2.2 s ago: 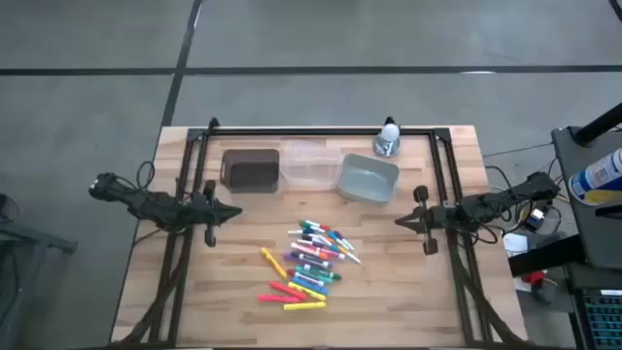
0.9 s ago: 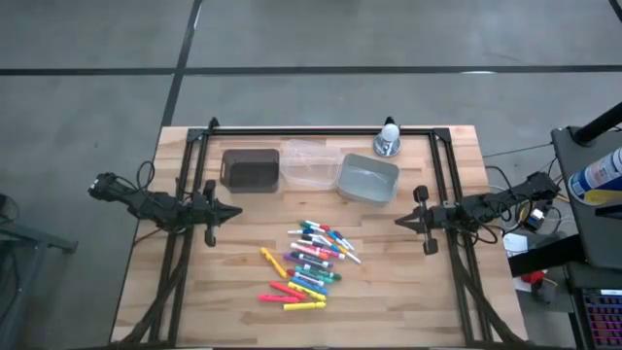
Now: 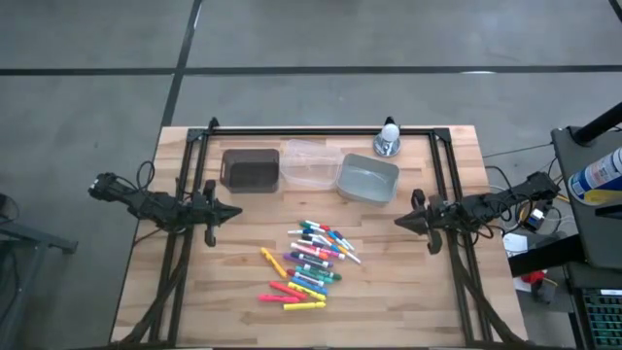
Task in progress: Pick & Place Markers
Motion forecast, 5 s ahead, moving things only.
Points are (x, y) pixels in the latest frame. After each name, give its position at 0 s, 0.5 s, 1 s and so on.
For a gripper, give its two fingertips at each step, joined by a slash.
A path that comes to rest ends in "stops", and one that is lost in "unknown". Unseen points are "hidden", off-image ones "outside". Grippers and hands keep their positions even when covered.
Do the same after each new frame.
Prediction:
robot's left gripper: (240, 211)/(240, 211) (239, 207)/(239, 208) (222, 188)/(222, 188) (229, 195)/(229, 195) (234, 201)/(234, 201) (235, 212)/(231, 221) stops
robot's right gripper: (394, 223)/(394, 223) (398, 216)/(398, 216) (391, 214)/(391, 213) (378, 225)/(377, 217) (348, 239)/(348, 232) (323, 262)/(323, 253) (317, 270)/(317, 262) (319, 269)/(319, 262) (322, 266)/(323, 259) stops

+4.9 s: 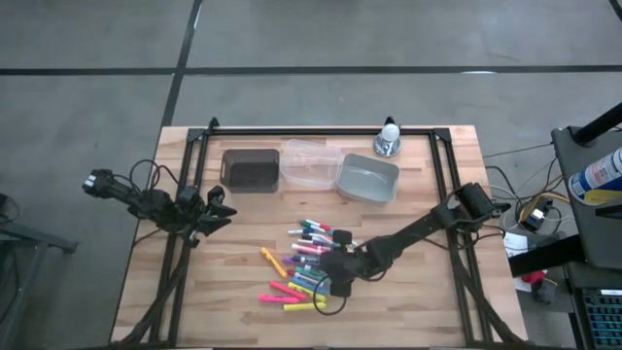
black-capped marker: (313, 260) (313, 260) (313, 260) (313, 261) (312, 261) (311, 263) (310, 247) (316, 227) (338, 205) (357, 187) (366, 176)
magenta-capped marker: (328, 248) (328, 248) (328, 247) (328, 247) (327, 244) (326, 237) (329, 232) stops
orange-capped marker: (311, 250) (311, 250) (310, 248) (309, 247) (307, 244) (305, 238) (303, 231) stops
yellow highlighter: (304, 306) (304, 306) (304, 307) (304, 307) (304, 308) (304, 311) (306, 321) (306, 328) (306, 321) (305, 315) (304, 312)
robot's right gripper: (324, 266)/(325, 261) (324, 264)/(324, 260) (324, 263)/(324, 260) (325, 265)/(325, 256) (324, 265)/(325, 257) (323, 265)/(323, 259) (322, 251)/(323, 246) (325, 240)/(326, 235) (347, 213)/(349, 209) (366, 192)/(369, 189) (370, 187)/(373, 184)

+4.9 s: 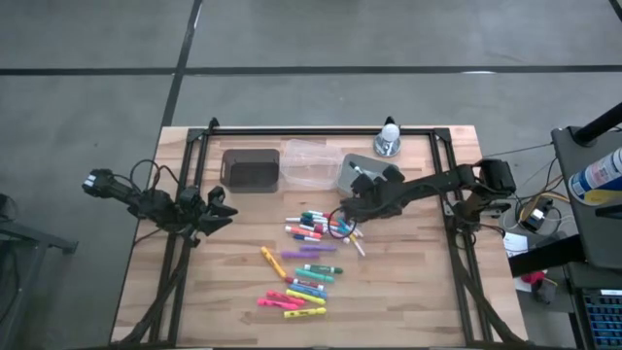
robot's right gripper: (370, 187)/(373, 184) (369, 187)/(373, 184) (367, 189)/(373, 183) (351, 207)/(355, 201) (334, 240)/(337, 232) stops

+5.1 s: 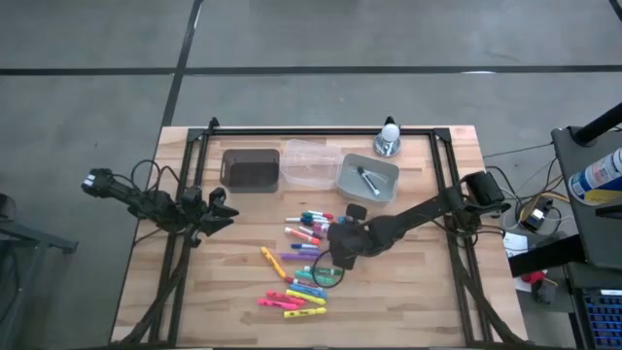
magenta-capped marker: (329, 232) (348, 202) (360, 185) (365, 179) (363, 183) hidden hidden (364, 183) stops
robot's right gripper: (336, 234)/(337, 230) (352, 205)/(354, 202) (366, 189)/(368, 186) (369, 188)/(371, 185) (369, 186)/(371, 182) (367, 184)/(372, 176) (353, 189)/(358, 180) (325, 220)/(327, 211) (307, 239)/(308, 230) stops

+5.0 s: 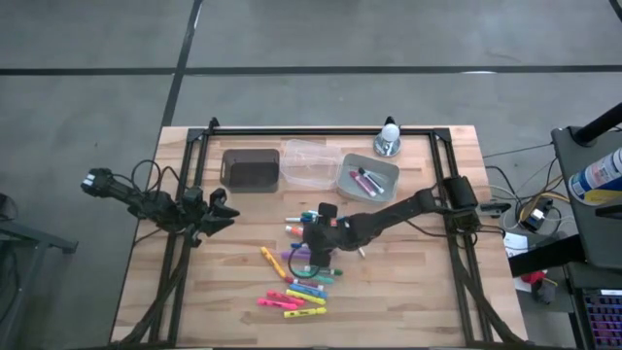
orange-capped marker: (303, 234) (303, 233) (303, 234) (303, 232) (302, 232) (299, 232) (315, 214) (339, 193) hidden hidden hidden
robot's right gripper: (308, 238)/(310, 228) (309, 240)/(311, 230) (310, 236)/(310, 233) (310, 237)/(311, 231) (309, 236)/(310, 232) (307, 235)/(307, 231) (322, 220)/(323, 216) (347, 198)/(349, 194) (361, 188)/(364, 185) (369, 184)/(372, 180) (371, 184)/(373, 180)

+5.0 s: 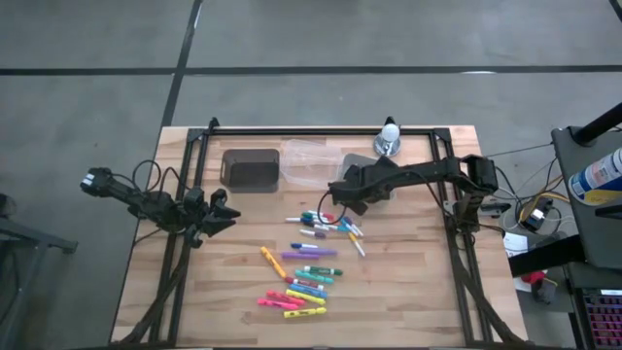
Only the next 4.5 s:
orange-capped marker: hidden (367, 175) hidden hidden (375, 187) stops
robot's right gripper: (371, 184)/(373, 180) (370, 183)/(373, 179) (368, 185)/(374, 177) (358, 191)/(364, 184) (338, 208)/(342, 201) (325, 261)/(325, 251) (337, 273)/(337, 262) (336, 277)/(337, 265) stops

